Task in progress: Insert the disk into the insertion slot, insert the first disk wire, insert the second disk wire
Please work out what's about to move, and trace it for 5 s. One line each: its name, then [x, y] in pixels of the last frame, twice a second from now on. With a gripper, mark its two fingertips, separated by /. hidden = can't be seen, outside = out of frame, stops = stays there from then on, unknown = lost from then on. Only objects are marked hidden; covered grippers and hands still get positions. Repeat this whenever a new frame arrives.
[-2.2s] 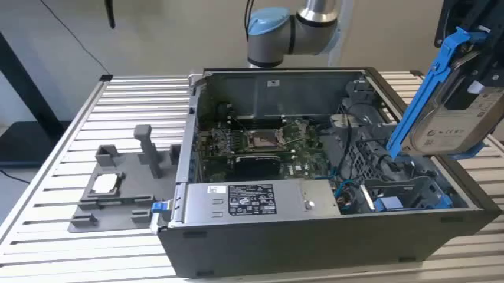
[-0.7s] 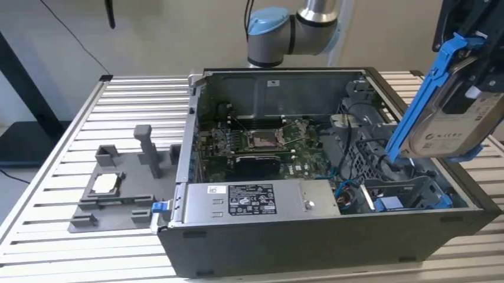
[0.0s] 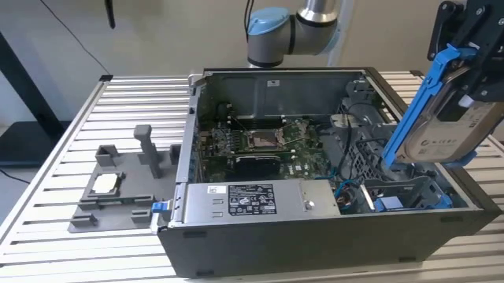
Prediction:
hard disk in blue caddy: [457, 111] [453, 115] [452, 117] [452, 118] [450, 121] [448, 125] [445, 129] [442, 134] [439, 138] [437, 140] [436, 142]
gripper: [433, 105]/[446, 117] [429, 111]/[441, 123] [429, 112]/[441, 124] [429, 112]/[440, 124] [428, 113]/[440, 125] [425, 116]/[437, 129] [422, 122]/[433, 134] [418, 126]/[429, 139] [417, 130]/[427, 142] [415, 133]/[425, 145] [414, 134]/[424, 146]

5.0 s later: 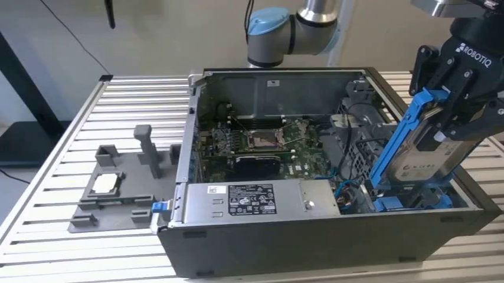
hard disk in blue caddy: [436, 142] [435, 143] [434, 145] [433, 146] [433, 147] [432, 148] [431, 149] [430, 152] [429, 154] [427, 155] [426, 157]
gripper: [414, 134]/[424, 146] [414, 134]/[424, 147] [413, 135]/[423, 148] [412, 137]/[422, 149] [412, 137]/[422, 150] [411, 138]/[421, 150] [410, 139]/[420, 152] [410, 142]/[420, 154] [408, 143]/[417, 155] stops

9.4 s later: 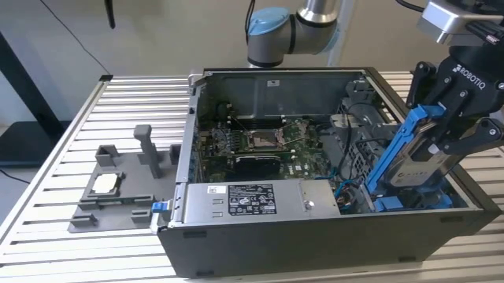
hard disk in blue caddy: [430, 155] [430, 156] [430, 157] [429, 157] [427, 159] [425, 162] [423, 165] [421, 167] [419, 170] [409, 183] [383, 220]
gripper: [408, 144]/[418, 156] [408, 145]/[417, 157] [407, 145]/[416, 157] [406, 145]/[416, 158] [407, 146]/[416, 158] [405, 148]/[414, 161] [402, 153]/[411, 165] [399, 157]/[408, 170] [399, 158]/[407, 170] [399, 157]/[408, 171] [397, 154]/[411, 174]

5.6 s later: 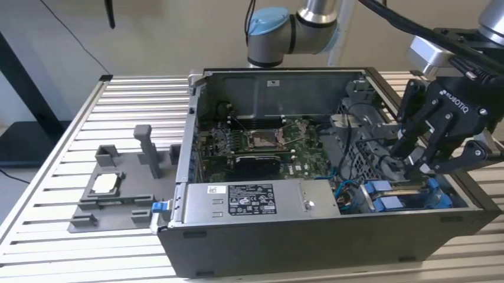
gripper: [397, 154]/[411, 174] [397, 153]/[411, 173] [397, 148]/[411, 169] [394, 144]/[407, 164] [393, 138]/[406, 158] [390, 132]/[402, 151] stops

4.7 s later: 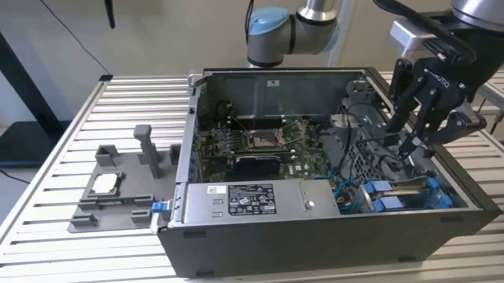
gripper: [391, 130]/[405, 148] [391, 131]/[404, 148] [388, 131]/[401, 148] [386, 131]/[399, 148] [386, 132]/[399, 149] [386, 132]/[399, 150] [386, 132]/[399, 150] [387, 135]/[396, 148] [390, 139]/[393, 144] stops

